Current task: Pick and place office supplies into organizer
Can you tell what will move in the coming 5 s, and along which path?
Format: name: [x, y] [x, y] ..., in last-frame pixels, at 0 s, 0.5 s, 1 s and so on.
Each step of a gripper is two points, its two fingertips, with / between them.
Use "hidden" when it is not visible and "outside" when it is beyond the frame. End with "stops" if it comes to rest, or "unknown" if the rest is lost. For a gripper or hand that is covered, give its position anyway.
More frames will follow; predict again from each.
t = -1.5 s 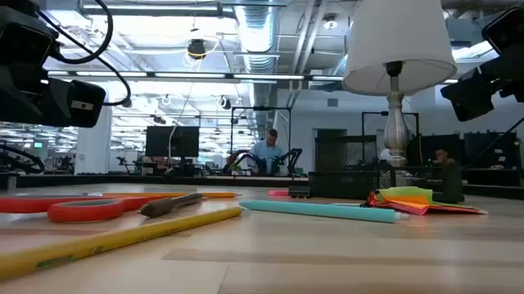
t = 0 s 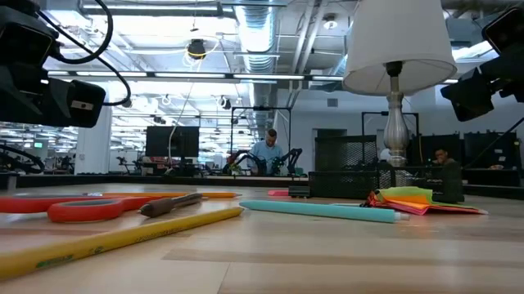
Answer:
robot's left gripper: [63, 123]/[37, 121] [63, 123]/[37, 121] [63, 123]/[37, 121] [63, 123]/[37, 121] [63, 123]/[37, 121] [63, 123]/[37, 121] [63, 123]/[37, 121] [63, 123]/[37, 121] [63, 123]/[37, 120] [73, 103]/[48, 98] [92, 144]/[78, 138]

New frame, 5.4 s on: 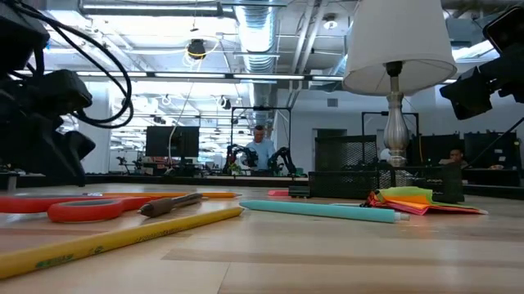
orange pencil: [162, 195] [162, 195] [162, 195] [162, 195] [162, 195] [167, 193] [159, 194] [193, 158] [238, 114] [272, 82] [290, 82]
robot's left gripper: [82, 185]/[71, 183] [85, 191]/[74, 189] [92, 206]/[85, 205] [80, 210]/[74, 210] [72, 217]/[67, 218] [70, 217]/[69, 217] [63, 205]/[63, 205] [104, 164]/[104, 164] [169, 105]/[169, 105] [225, 54]/[225, 54] [259, 83]/[259, 83]
robot's right gripper: [482, 71]/[443, 92] [482, 71]/[443, 92] [482, 71]/[443, 92] [482, 71]/[444, 92] [482, 71]/[444, 92] [482, 71]/[444, 92] [482, 71]/[444, 92] [482, 71]/[444, 92] [482, 71]/[444, 92] [480, 73]/[442, 91] [467, 77]/[435, 94]

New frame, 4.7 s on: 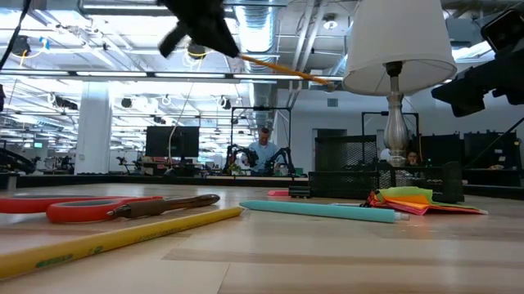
orange pencil: [285, 70] [294, 90] [302, 109] [302, 114] [302, 118] [302, 122] [314, 127] [326, 133] [338, 139] [333, 148] [332, 149]
robot's left gripper: [238, 56]/[238, 56] [264, 91]/[264, 91] [266, 81]/[266, 81] [268, 74]/[268, 74] [263, 89]/[263, 89] [266, 87]/[266, 87] [284, 80]/[284, 80] [312, 95]/[312, 95] [319, 96]/[314, 99] [316, 80]/[309, 88] [253, 20]/[252, 27]
robot's right gripper: [466, 77]/[434, 94] [468, 81]/[436, 97] [468, 82]/[436, 98] [469, 84]/[436, 99] [469, 84]/[436, 99] [469, 84]/[436, 99] [468, 85]/[435, 98] [469, 89]/[436, 101] stops

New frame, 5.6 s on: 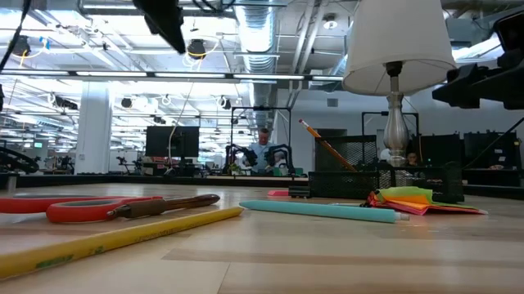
brown pen: [164, 206] [164, 206] [164, 206] [164, 206] [164, 206] [164, 206] [164, 206] [164, 206] [165, 205] [177, 205] [190, 190]
teal pen: [324, 211] [324, 211] [324, 211] [324, 211] [324, 211] [324, 211] [324, 211] [324, 211] [328, 211] [344, 213] [357, 214]
robot's left gripper: [184, 55]/[184, 51] [165, 97]/[159, 94] [151, 73]/[148, 66] [143, 107]/[143, 101] [143, 133]/[145, 127] [139, 171]/[143, 167] [148, 180]/[154, 178] [147, 197]/[154, 195] [144, 213]/[150, 212] [142, 223]/[144, 224] [150, 214]/[150, 214]
robot's right gripper: [470, 91]/[435, 95] [465, 60]/[431, 68] [465, 57]/[431, 70] [466, 65]/[432, 75] [466, 73]/[432, 75] [461, 59]/[432, 50] [461, 61]/[432, 52] [461, 63]/[433, 52] [461, 63]/[433, 52] [455, 29]/[429, 29] [428, 12]/[408, 19]

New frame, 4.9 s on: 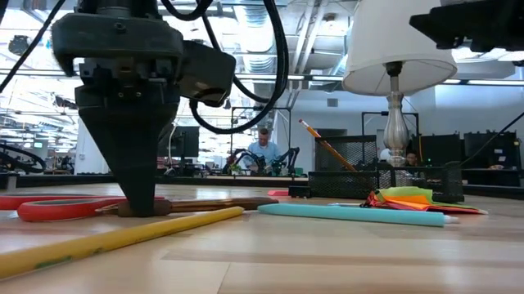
brown pen: [187, 206] [204, 125] [270, 82] [309, 77] [333, 117] [337, 139] [341, 157] [344, 163] stops
robot's left gripper: [149, 222]/[149, 222] [167, 125]/[166, 125] [249, 77]/[248, 78] [288, 71]/[288, 72] [312, 99]/[312, 99] [317, 121]/[316, 121] [331, 128]/[326, 131] [332, 117]/[321, 126] [306, 33]/[302, 46] outside [204, 43]/[202, 40]
robot's right gripper: [429, 14]/[410, 21] [425, 10]/[405, 18] [426, 8]/[406, 15] [426, 10]/[406, 15] [425, 12]/[406, 16] [425, 14]/[406, 18] [426, 20]/[406, 23] [426, 21]/[406, 23] [427, 18]/[406, 22] outside/[406, 8] outside/[391, 27]

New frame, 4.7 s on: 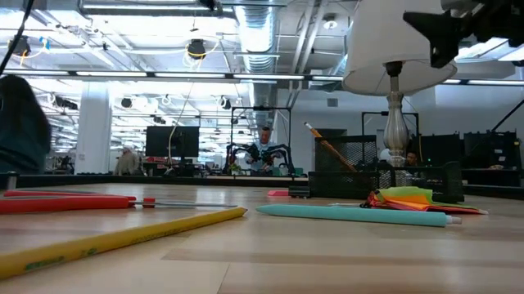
robot's left gripper: [213, 11]/[214, 7] [186, 57]/[187, 58] [146, 30]/[147, 22] [156, 19]/[159, 8] [157, 20]/[160, 9] [157, 21]/[159, 10] [155, 24]/[157, 13] stops
robot's right gripper: outside/[403, 16] [391, 23]/[376, 57] [349, 43]/[338, 84] outside [437, 1]/[415, 49] outside/[487, 199] [506, 220]/[462, 216] [484, 218]/[455, 217] [472, 241]/[447, 232] [513, 254]/[491, 247] [520, 257]/[498, 250]

